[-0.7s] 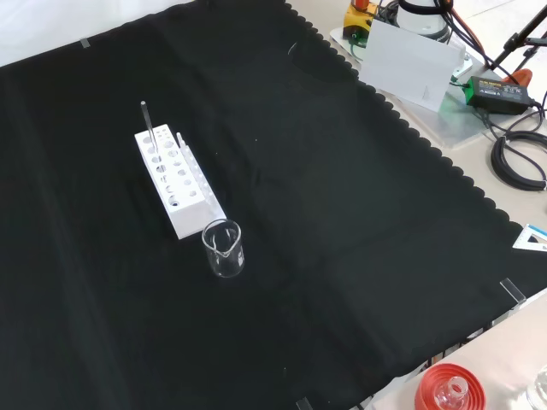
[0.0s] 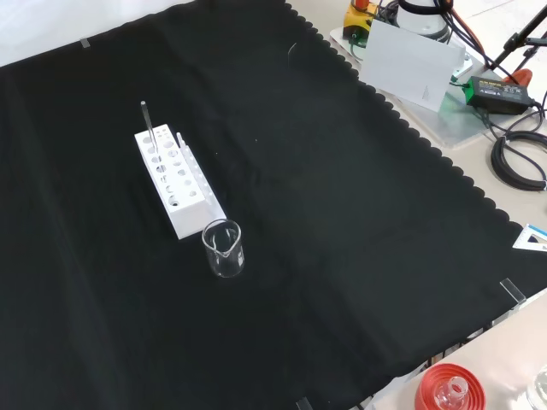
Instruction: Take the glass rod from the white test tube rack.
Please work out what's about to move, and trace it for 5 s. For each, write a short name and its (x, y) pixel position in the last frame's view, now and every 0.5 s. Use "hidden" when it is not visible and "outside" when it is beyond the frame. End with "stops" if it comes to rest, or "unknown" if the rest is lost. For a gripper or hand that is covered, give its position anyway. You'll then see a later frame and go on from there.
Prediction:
robot's hand: outside outside outside outside outside outside (157, 15) (137, 57) (138, 77) (144, 87) (153, 98)

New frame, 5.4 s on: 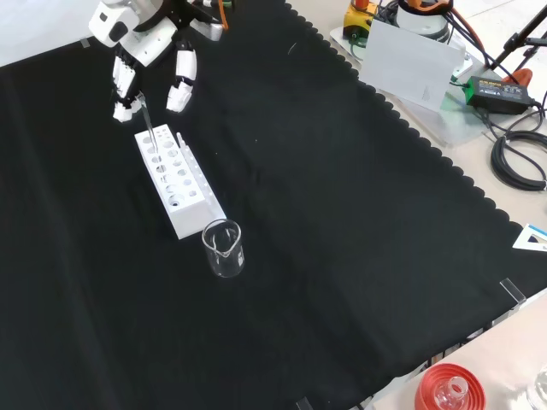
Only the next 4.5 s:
clear glass rod: (156, 150) (156, 150) (152, 150) (150, 150) (150, 149) (151, 145) (151, 137) (146, 118) (151, 98) (157, 90)
robot's hand: (155, 108) (150, 118) (142, 118) (136, 113) (137, 112) (142, 105) (143, 98) (139, 77) (151, 53) (160, 44)

